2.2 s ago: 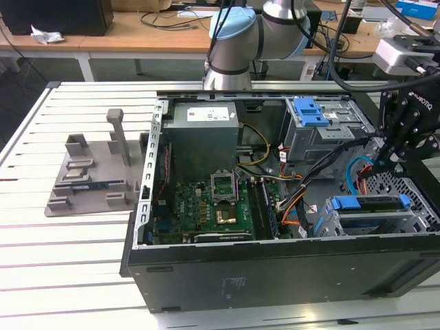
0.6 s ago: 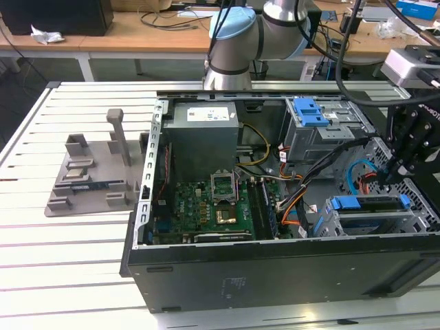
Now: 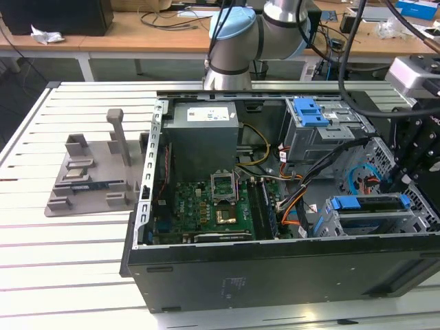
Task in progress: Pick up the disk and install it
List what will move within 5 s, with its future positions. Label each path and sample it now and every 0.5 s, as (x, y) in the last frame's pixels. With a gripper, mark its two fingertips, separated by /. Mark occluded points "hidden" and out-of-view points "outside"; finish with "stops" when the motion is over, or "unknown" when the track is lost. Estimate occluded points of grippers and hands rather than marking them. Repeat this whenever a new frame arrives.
gripper: (393, 183)/(396, 187) (390, 188)/(392, 191) (389, 189)/(391, 193) (389, 192)/(391, 195) (387, 193)/(390, 196) (386, 192)/(389, 196) (402, 174)/(403, 176) (407, 169)/(407, 169) (406, 168)/(407, 169) (402, 163)/(410, 174) (384, 163)/(391, 174)

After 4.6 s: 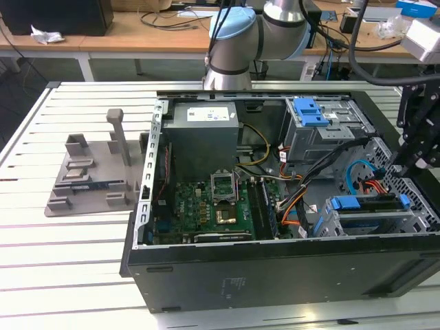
gripper: (399, 162)/(407, 174) (382, 165)/(389, 176) (381, 167)/(388, 178) (383, 171)/(386, 174) (384, 172)/(386, 176) (384, 181)/(386, 184) (382, 186)/(384, 189) (380, 190)/(382, 193) stops

